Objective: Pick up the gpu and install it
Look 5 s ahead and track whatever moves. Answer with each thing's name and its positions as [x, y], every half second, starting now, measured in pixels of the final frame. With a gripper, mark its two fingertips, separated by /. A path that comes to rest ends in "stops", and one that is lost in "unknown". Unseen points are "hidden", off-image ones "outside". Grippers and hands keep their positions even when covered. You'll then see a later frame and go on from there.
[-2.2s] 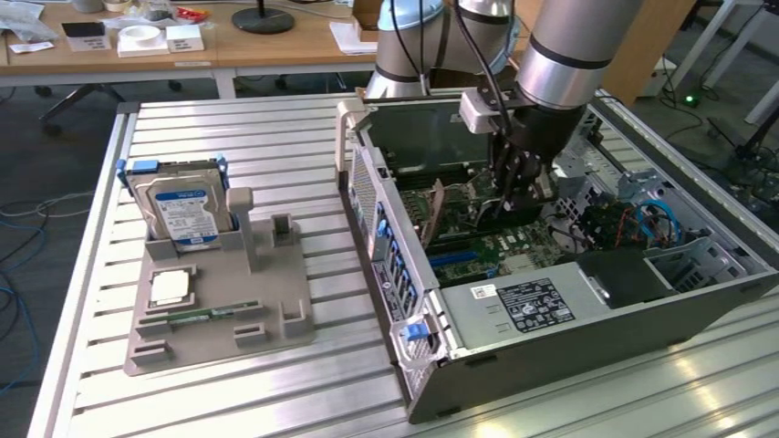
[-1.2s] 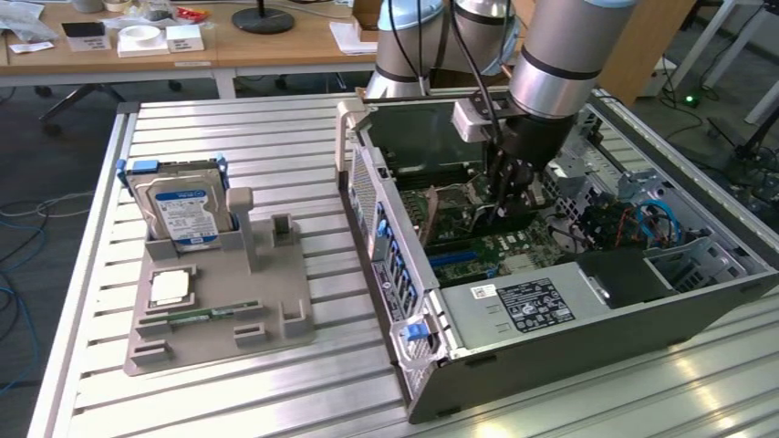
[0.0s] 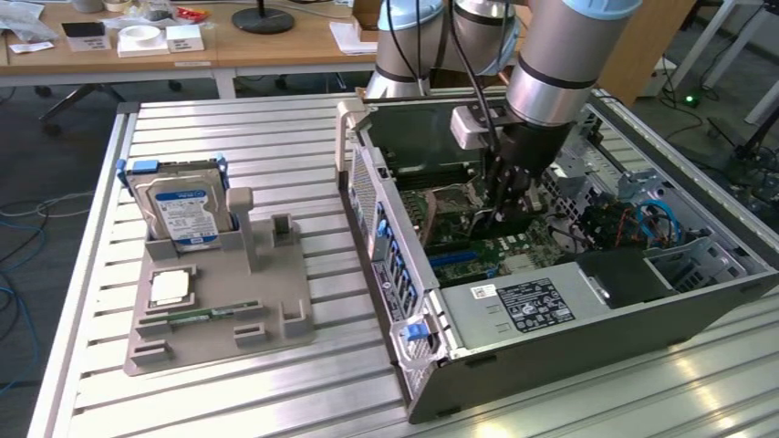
graphics card with metal bracket: [478, 219] [477, 220] [475, 221] [473, 222] [471, 224] [469, 225] [468, 226] stops
gripper: [488, 217]/[493, 226] [487, 217]/[491, 226] [484, 219]/[489, 228] [483, 222]/[487, 231] [480, 222]/[485, 232] [479, 223]/[483, 232] [478, 223]/[483, 232] [475, 224]/[480, 233] stops

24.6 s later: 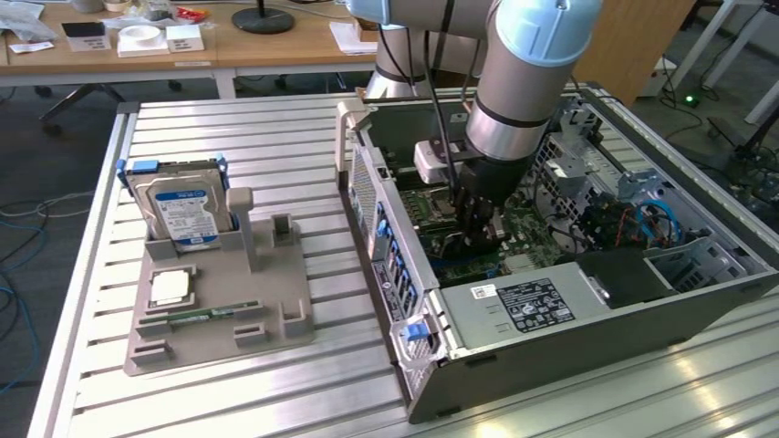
gripper: [459, 240]/[463, 249] [458, 240]/[463, 249] [458, 240]/[462, 250] [457, 241]/[461, 250] [448, 224]/[470, 272] [448, 224]/[470, 272] [448, 224]/[470, 272] [448, 224]/[470, 272] [448, 222]/[471, 270] [450, 217]/[473, 266] [452, 211]/[475, 259]

